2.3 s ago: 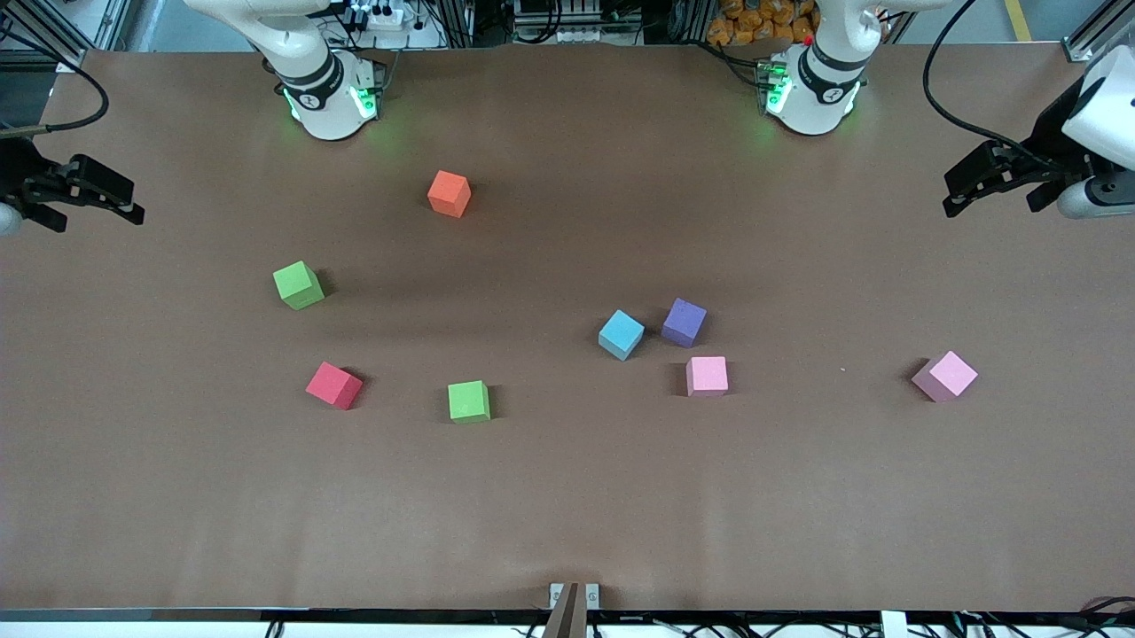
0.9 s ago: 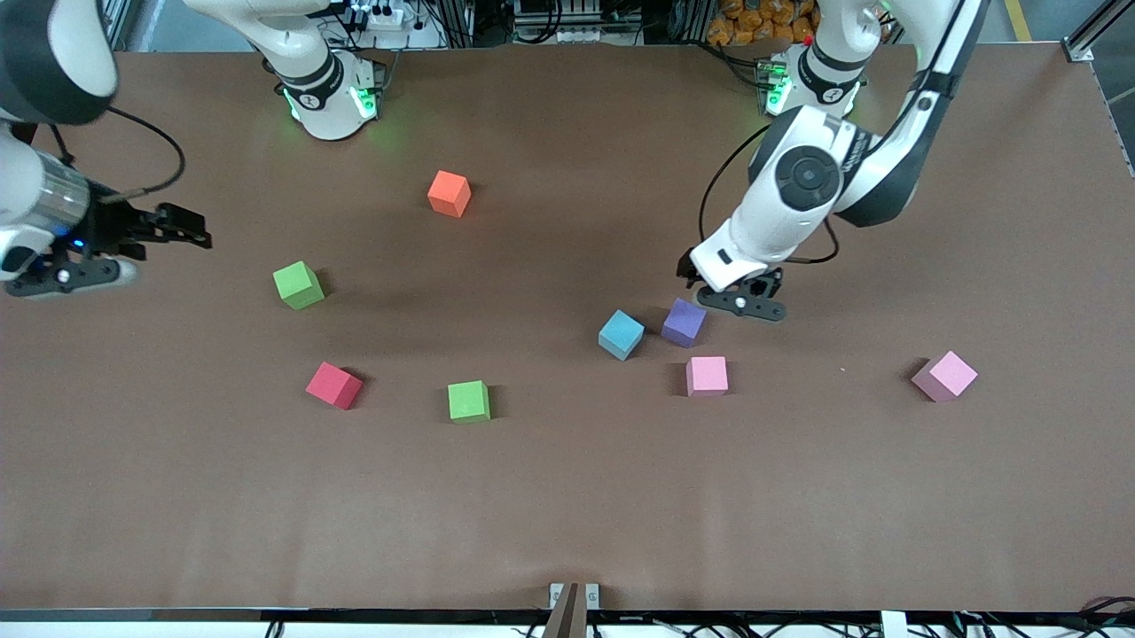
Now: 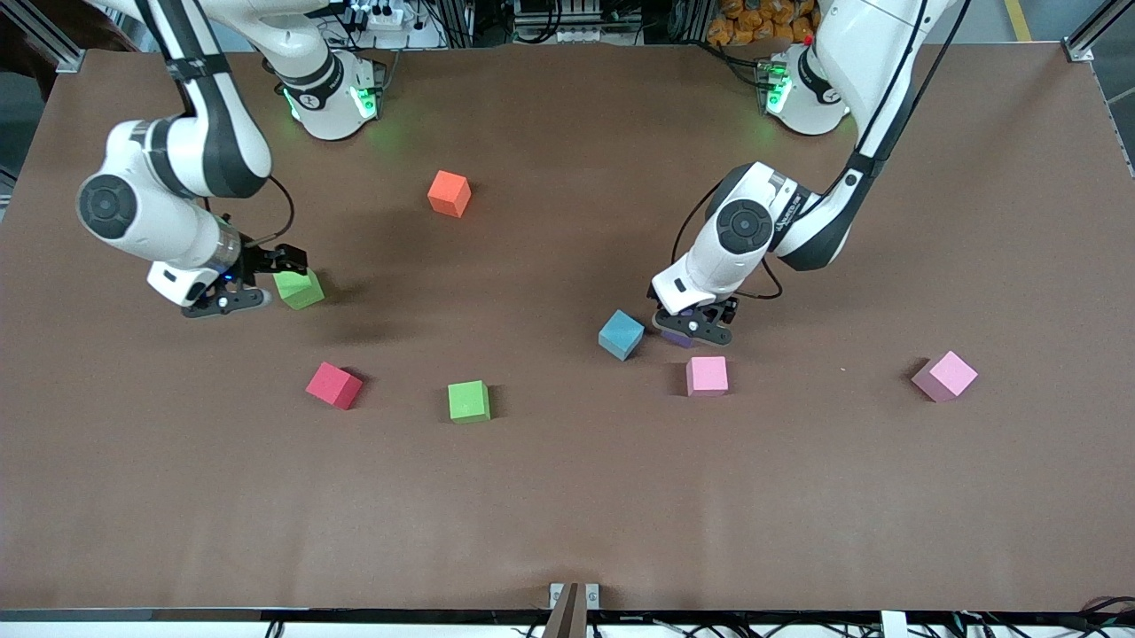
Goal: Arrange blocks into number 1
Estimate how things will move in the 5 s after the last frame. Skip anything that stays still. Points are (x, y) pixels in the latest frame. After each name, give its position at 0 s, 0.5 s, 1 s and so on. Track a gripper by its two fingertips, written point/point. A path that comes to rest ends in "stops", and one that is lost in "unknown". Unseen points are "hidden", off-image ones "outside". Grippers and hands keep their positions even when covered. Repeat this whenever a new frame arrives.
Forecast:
purple cube: (683, 321) (683, 322) (677, 317) (626, 255) (585, 195) (569, 161) hidden hidden hidden hidden (553, 151)
green cube: (298, 285) (299, 285) (301, 285) (301, 284) (299, 284) (296, 284) (291, 284) (286, 284) (281, 284) (324, 286) (409, 287)
robot's left gripper: (660, 307)/(705, 321) (661, 312)/(706, 326) (665, 319)/(694, 327) (615, 270)/(644, 269) (563, 185)/(590, 180) (552, 155)/(578, 150) (548, 152)/(574, 148) (539, 148)/(564, 145) (517, 166)/(560, 163) (539, 243)/(588, 243) (638, 332)/(689, 336)
robot's right gripper: (254, 280)/(301, 270) (281, 292)/(326, 281) (280, 297)/(325, 284) (287, 296)/(331, 283) (271, 297)/(315, 283) (261, 298)/(305, 282) (257, 292)/(301, 279) (252, 281)/(296, 278) (261, 282)/(290, 281) (298, 285)/(327, 286) (396, 282)/(424, 284)

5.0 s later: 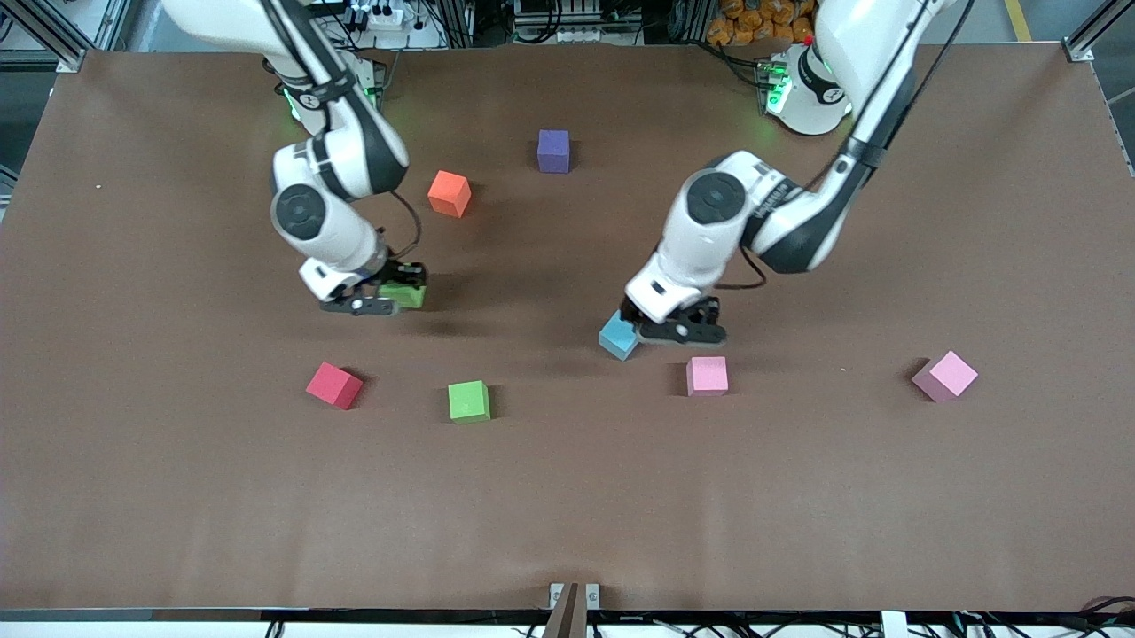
green cube: (403, 289) (504, 240) (546, 211) (550, 200) (552, 190) (553, 182) (553, 181) (551, 184) hidden hidden hidden
robot's left gripper: (634, 330)/(685, 333) (643, 353)/(688, 339) (612, 355)/(648, 328) (614, 350)/(650, 322) (608, 353)/(644, 325) (611, 348)/(635, 329) (608, 345)/(628, 328) (603, 344)/(624, 327) (590, 328)/(612, 313) (540, 271)/(565, 264) (530, 236)/(555, 235)
robot's right gripper: (391, 283)/(419, 284) (487, 237)/(516, 239) (533, 204)/(560, 208) (538, 192)/(565, 196) (542, 181)/(569, 185) (541, 177)/(567, 181) (541, 176)/(567, 179) (535, 172)/(576, 178) (492, 229)/(534, 246) (378, 303)/(421, 322) (297, 354)/(342, 368)

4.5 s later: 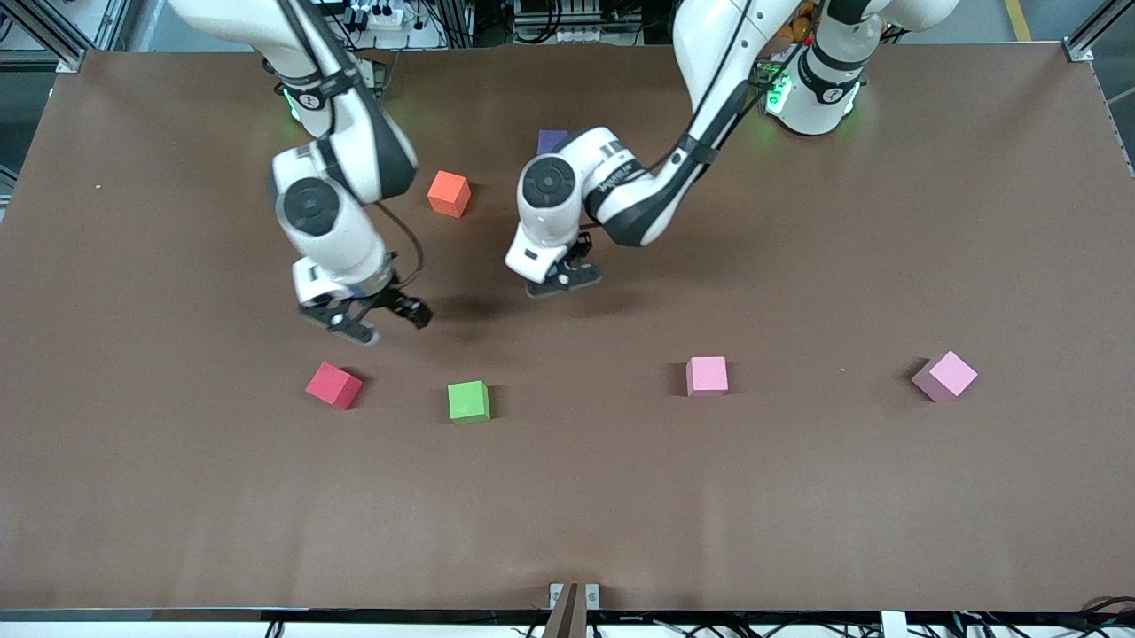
robot's left gripper: (539, 270)/(565, 263) (530, 236)/(555, 235) (532, 227)/(557, 229) (536, 221)/(561, 225) (534, 220)/(558, 223) (534, 215)/(558, 218) (525, 214)/(567, 217) (546, 260)/(594, 255) (657, 345)/(709, 338) (700, 378)/(751, 374) (695, 386)/(745, 379)
robot's right gripper: (377, 304)/(419, 323) (296, 355)/(342, 368) (287, 391)/(332, 403) (284, 398)/(329, 411) (290, 390)/(332, 407) (287, 380)/(323, 402) (301, 385)/(338, 405) (311, 374)/(349, 393) (313, 371)/(351, 390) (315, 366)/(352, 387) (324, 363)/(348, 378)

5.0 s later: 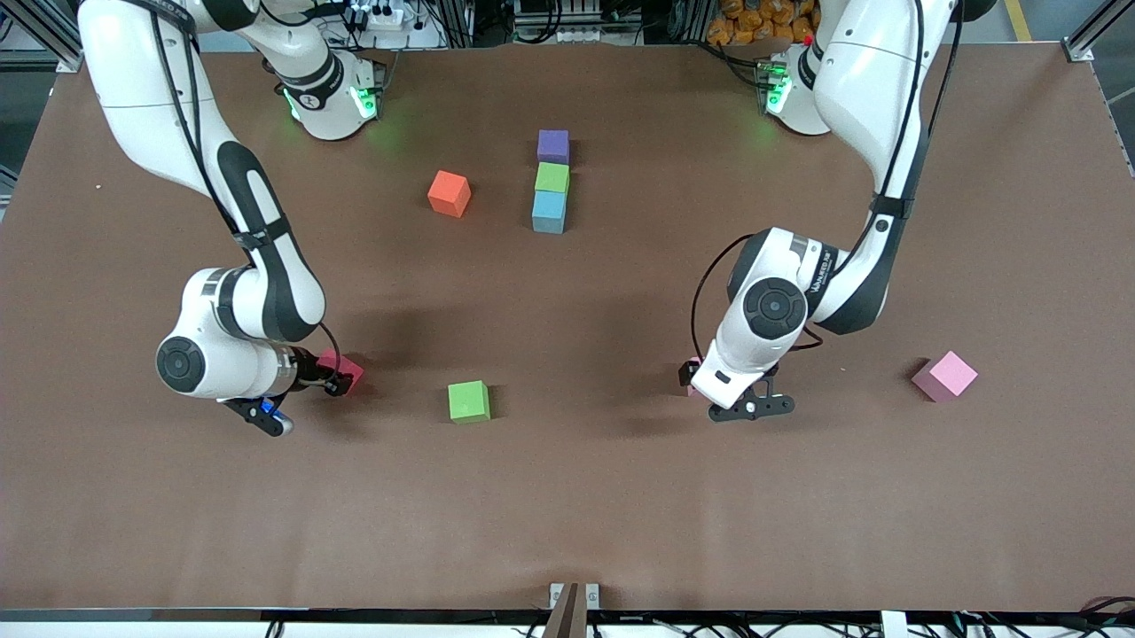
red cube: (337, 374) (404, 356) (479, 319) (541, 266) (553, 238) (548, 236) (547, 237) (546, 237) (546, 237) (546, 237) hidden
pink cube: (706, 376) hidden hidden hidden hidden hidden hidden (669, 365) hidden hidden hidden
robot's left gripper: (695, 386)/(745, 379) (691, 385)/(740, 379) (684, 384)/(732, 377) (685, 385)/(729, 379) (683, 384)/(724, 379) (688, 383)/(717, 379) (683, 381)/(712, 378) (652, 368)/(679, 365) (583, 323)/(610, 320) (546, 284)/(572, 283) (537, 272)/(562, 273)
robot's right gripper: (324, 363)/(348, 379) (367, 360)/(394, 371) (479, 310)/(508, 315) (534, 255)/(563, 258) (541, 238)/(569, 241) (532, 234)/(560, 237) (515, 238)/(559, 248) (433, 294)/(477, 310) (302, 350)/(347, 365) (188, 365)/(233, 376) (184, 359)/(234, 362)

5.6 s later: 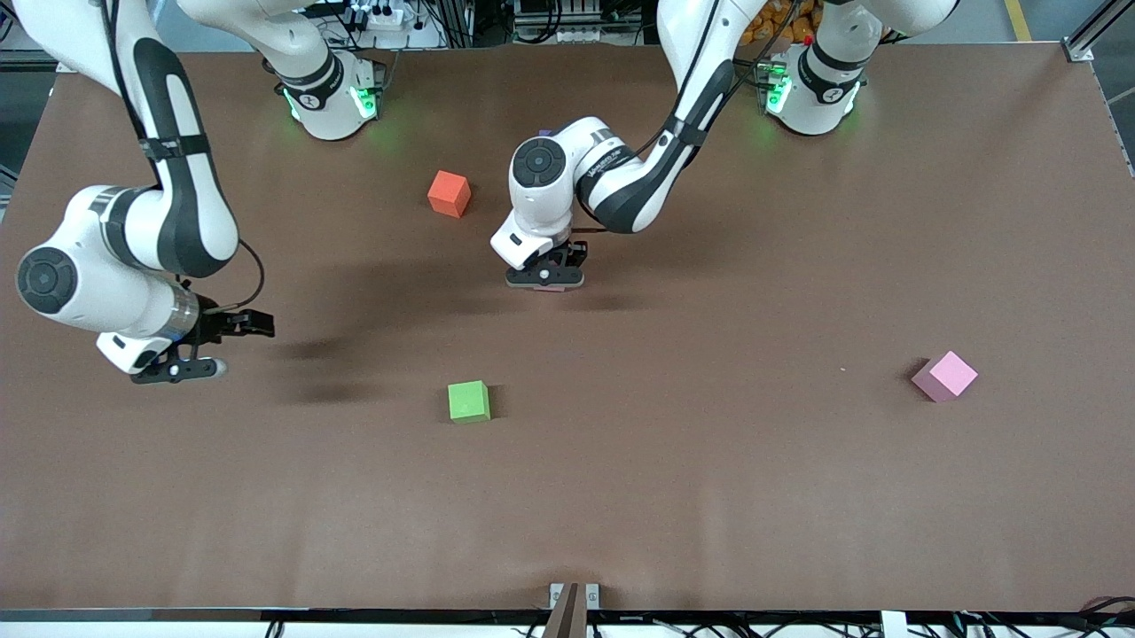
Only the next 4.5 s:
robot's left gripper: (534, 271)/(560, 271) (532, 270)/(558, 270) (523, 270)/(561, 267) (530, 293)/(581, 285) (655, 301)/(716, 290) (829, 272)/(900, 263) (914, 214)/(994, 206) (937, 198)/(1017, 188) (978, 205)/(1058, 195) (982, 204)/(1062, 194)
robot's right gripper: (220, 338)/(269, 332) (236, 309)/(286, 298) (204, 302)/(257, 290) (176, 291)/(230, 281) (171, 278)/(227, 273) (98, 255)/(166, 249) (64, 242)/(137, 232) (56, 227)/(131, 218) (61, 241)/(134, 233) (62, 242)/(135, 234)

